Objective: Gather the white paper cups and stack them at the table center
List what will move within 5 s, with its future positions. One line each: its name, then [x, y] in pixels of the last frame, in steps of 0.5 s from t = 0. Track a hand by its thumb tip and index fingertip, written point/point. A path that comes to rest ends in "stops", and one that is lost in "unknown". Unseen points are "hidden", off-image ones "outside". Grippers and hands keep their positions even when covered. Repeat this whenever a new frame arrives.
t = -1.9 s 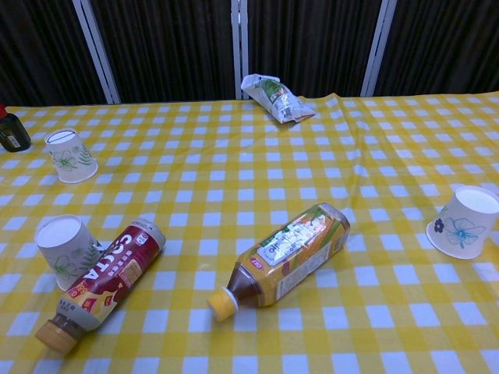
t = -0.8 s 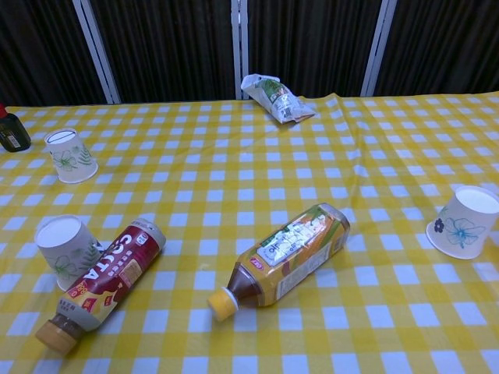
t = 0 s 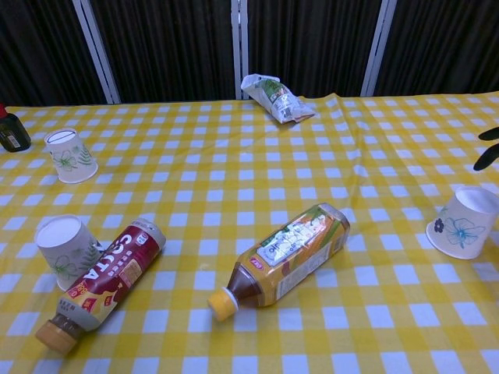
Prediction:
white paper cup with blue flower: [463, 222] [463, 222] [460, 224] [428, 181] [332, 156] [255, 168] [235, 186] [233, 192] stops
right robot hand: [497, 210]/[476, 168] [497, 223]/[465, 182] [481, 223]/[457, 189] [450, 179]/[428, 146] [349, 153]/[331, 122] [263, 166]/[250, 135] [246, 181]/[223, 128] [286, 156]/[253, 84] [447, 153]/[423, 68] outside outside

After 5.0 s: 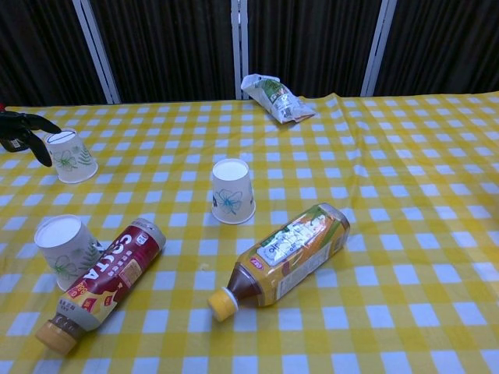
white paper cup with green flower: [69, 252] [69, 252] [72, 249] [97, 179] [172, 152] [234, 151] [235, 177] stops
left robot hand: [0, 209]/[49, 164] [19, 242]/[74, 195] [39, 248]/[83, 211] [68, 175]/[101, 143] [145, 147]/[174, 115] [213, 145]/[238, 114] [202, 163]/[250, 95] [122, 148]/[166, 73] [16, 147]/[43, 79] [50, 148]/[71, 116] [54, 154]/[70, 127]

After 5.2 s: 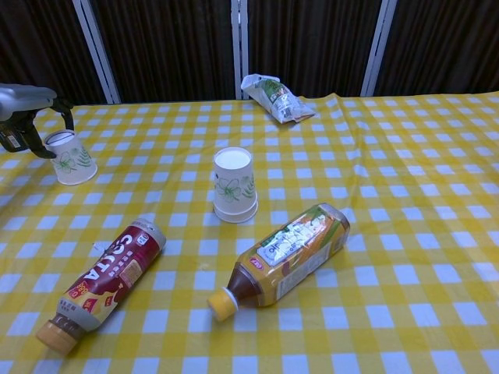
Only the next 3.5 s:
white paper cup with black-marked base: [70, 157] [97, 132] [177, 119] [208, 128] [232, 154] [235, 175] stops
left robot hand: [55, 156]/[70, 131] [80, 130]/[94, 103] [156, 116]/[175, 84] [187, 124]/[210, 92] [206, 150]/[236, 112] [170, 158]/[210, 90] [82, 145]/[107, 69] [0, 160]/[13, 84]

